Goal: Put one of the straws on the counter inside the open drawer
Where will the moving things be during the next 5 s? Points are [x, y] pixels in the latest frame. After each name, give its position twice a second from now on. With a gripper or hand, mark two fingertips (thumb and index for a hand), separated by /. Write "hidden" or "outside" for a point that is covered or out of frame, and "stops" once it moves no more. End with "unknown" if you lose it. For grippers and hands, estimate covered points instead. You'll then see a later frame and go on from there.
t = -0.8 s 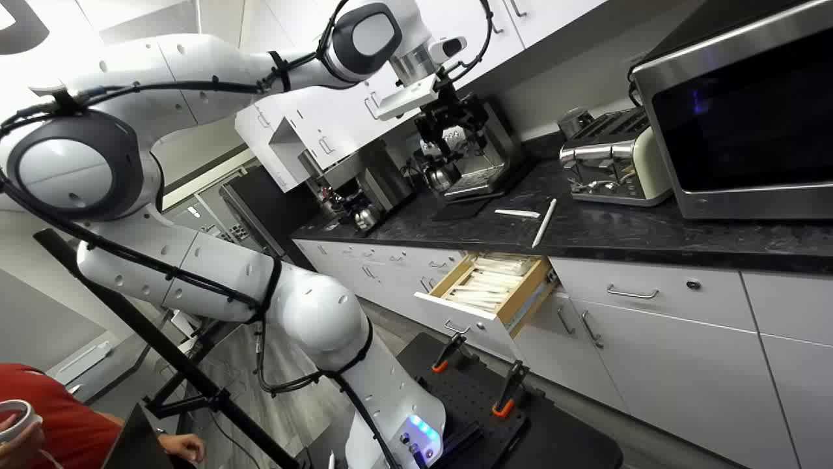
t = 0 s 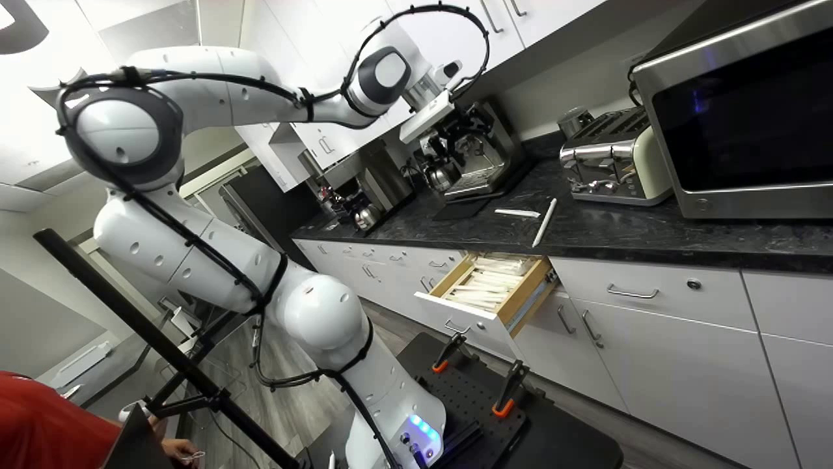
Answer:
white wrapped straw: [544, 223] [544, 223] [544, 223] [544, 223] [544, 223] [544, 223] [545, 222] [542, 220] [523, 215] [507, 226] [482, 248]
human hand on the left: [135, 414]/[159, 422] [123, 425]/[140, 434] [111, 435]/[122, 447] outside outside outside outside [32, 458]/[66, 445] [12, 449]/[34, 446] [21, 454]/[47, 451] [3, 446]/[10, 449]
gripper: [495, 145]/[465, 163] [521, 177]/[495, 196] [522, 180]/[495, 197] [534, 194]/[506, 206] [550, 204]/[523, 214] [557, 211]/[532, 219] [554, 215]/[544, 218] [547, 214]/[546, 214] [520, 215]/[519, 215] [508, 225]/[508, 226] [468, 253]/[468, 253]

